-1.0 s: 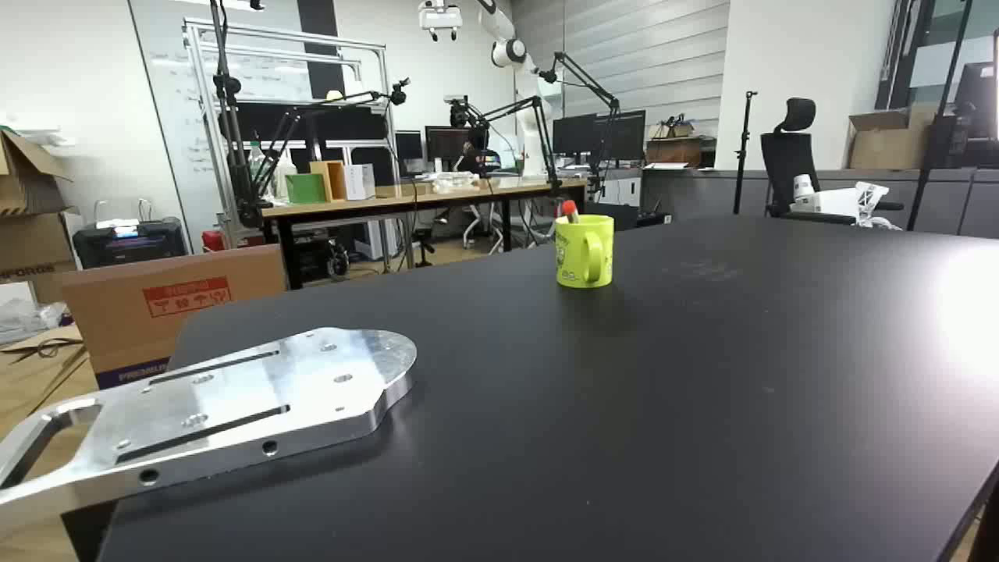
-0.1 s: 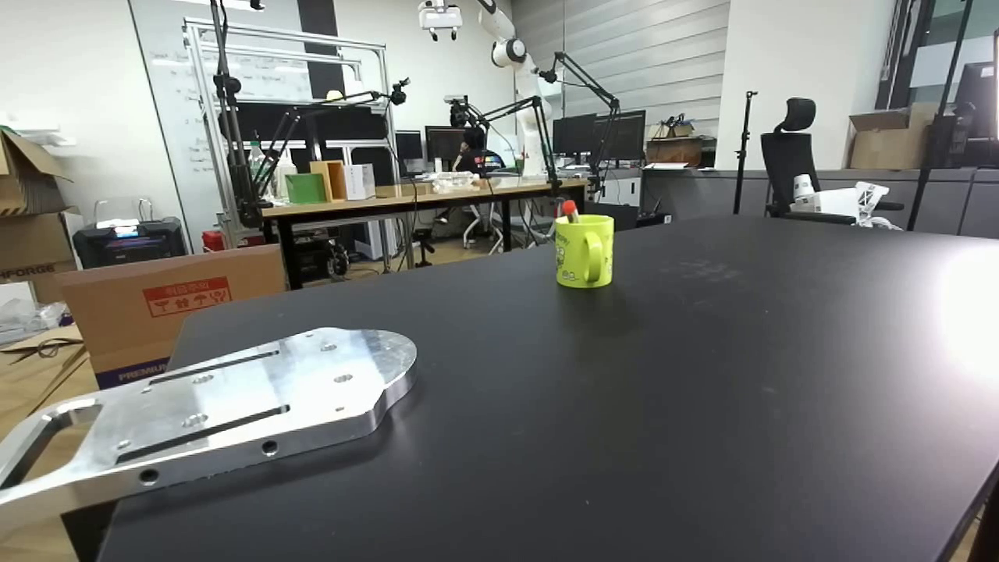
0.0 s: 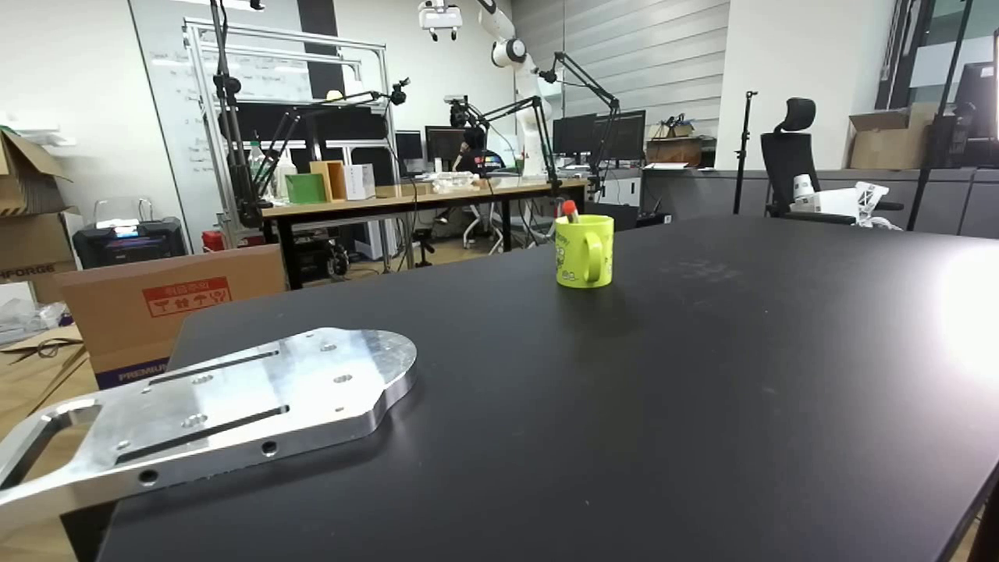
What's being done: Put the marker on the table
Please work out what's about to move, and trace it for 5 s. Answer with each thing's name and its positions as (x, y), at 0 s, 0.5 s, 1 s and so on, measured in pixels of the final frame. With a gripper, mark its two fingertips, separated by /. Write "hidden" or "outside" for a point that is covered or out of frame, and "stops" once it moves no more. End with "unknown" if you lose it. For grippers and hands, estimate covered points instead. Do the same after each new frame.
white marker with red cap: (582, 244) (582, 244) (582, 244) (582, 244) (582, 244) (582, 244) (582, 244) (581, 244) (581, 244) (584, 204) (591, 114)
black robot gripper: outside outside outside outside outside (590, 156)/(568, 150) (582, 204)/(558, 193) (579, 210)/(563, 201) (576, 216)/(567, 210) (573, 181)/(567, 176) (582, 87)/(576, 83)

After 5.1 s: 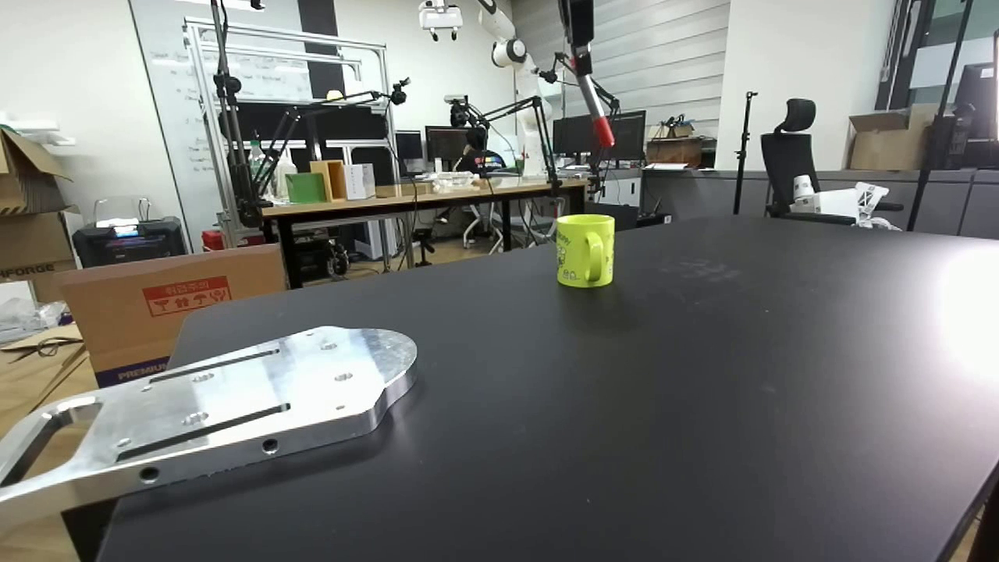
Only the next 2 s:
white marker with red cap: (592, 101) (704, 145) (770, 198) (768, 265) (745, 281)
black robot gripper: (584, 73)/(578, 70) (685, 120)/(678, 117) (741, 179)/(734, 175) (728, 256)/(722, 249) (688, 246)/(676, 233)

